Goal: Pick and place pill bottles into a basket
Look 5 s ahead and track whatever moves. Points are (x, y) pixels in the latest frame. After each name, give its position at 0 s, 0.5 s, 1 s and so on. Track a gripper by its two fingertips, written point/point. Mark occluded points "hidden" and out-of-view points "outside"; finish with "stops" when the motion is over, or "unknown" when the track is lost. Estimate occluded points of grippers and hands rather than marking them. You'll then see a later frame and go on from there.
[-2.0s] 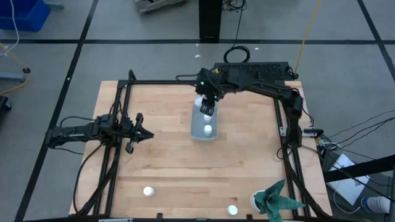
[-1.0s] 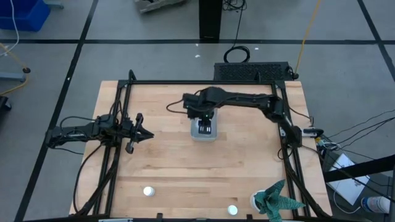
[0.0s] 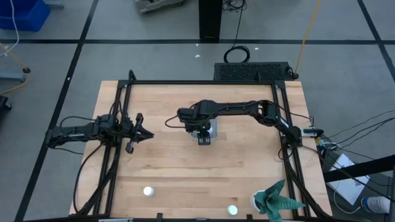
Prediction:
robot's right gripper: (203, 136)/(203, 130) (203, 136)/(203, 129) (204, 133)/(204, 123) (208, 118)/(209, 114) (225, 130)/(225, 130) (240, 138)/(240, 138) (249, 138)/(249, 138) (253, 138)/(253, 138) stops

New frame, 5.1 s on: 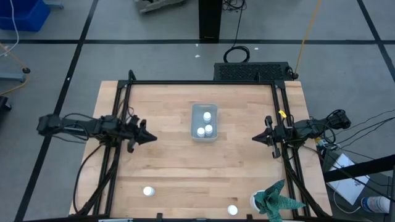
white pill bottle: (149, 191) (149, 191) (149, 191) (149, 191) (149, 191) (149, 191) (149, 191) (149, 191) (148, 189) (152, 185) (155, 182)
robot's left gripper: (157, 139)/(157, 139) (155, 157)/(155, 157) (150, 177)/(150, 178) (147, 186)/(147, 191) (144, 185)/(147, 198) (144, 183)/(149, 195) (145, 183)/(150, 195) (147, 184)/(151, 196) (147, 183)/(151, 194) (149, 183)/(151, 190) (161, 169)/(163, 177)

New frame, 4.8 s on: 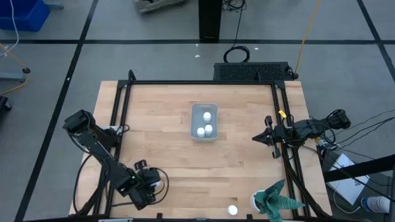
white pill bottle: (155, 182) hidden hidden hidden hidden (186, 108) (194, 102) (198, 110) stops
robot's left gripper: (155, 177)/(156, 185) (166, 162)/(167, 169) (169, 156)/(170, 163) (175, 147)/(176, 154) (179, 121)/(181, 128) (183, 100)/(184, 107) (192, 94)/(193, 101) (197, 104)/(198, 110) (196, 104)/(197, 110) stops

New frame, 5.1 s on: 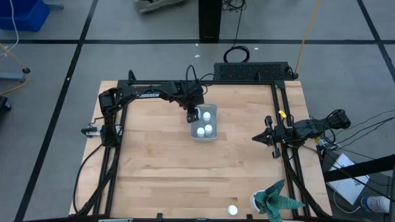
robot's left gripper: (196, 107)/(197, 113) (198, 107)/(199, 113) (197, 106)/(199, 113) (193, 104)/(195, 111) (198, 138)/(197, 143) (185, 159)/(184, 161) (163, 150)/(163, 151) (154, 150)/(153, 151) (152, 143)/(152, 146) stops
robot's right gripper: (253, 139)/(253, 139) (253, 139)/(253, 139) (253, 139)/(253, 139) (253, 139)/(253, 139) (253, 139)/(253, 139) (252, 139)/(252, 139) (254, 126)/(254, 126) (256, 125)/(256, 124) (241, 141)/(240, 137) (218, 165)/(217, 153) (224, 192)/(226, 180)

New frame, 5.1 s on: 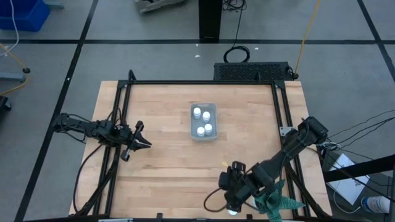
white pill bottle: (232, 210) hidden hidden hidden hidden hidden hidden hidden (195, 119) stops
robot's right gripper: (225, 195)/(227, 183) (228, 208)/(230, 196) (226, 214)/(229, 202) (231, 216)/(232, 204) (232, 215)/(234, 204) (232, 213)/(233, 204) (225, 201)/(226, 194) (211, 169)/(211, 162) (197, 119)/(199, 112) (197, 112)/(198, 106) (200, 117)/(200, 111)

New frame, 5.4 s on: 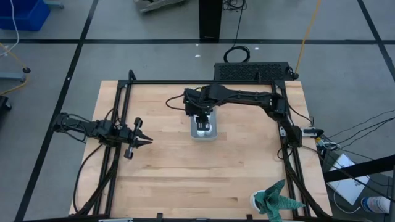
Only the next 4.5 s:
robot's right gripper: (198, 120)/(198, 115) (197, 123)/(197, 118) (198, 126)/(198, 120) (197, 126)/(197, 117) (199, 120)/(200, 113) (207, 138)/(207, 138) (225, 147)/(225, 147) (237, 146)/(237, 146) (248, 136)/(248, 136) (253, 136)/(253, 136)

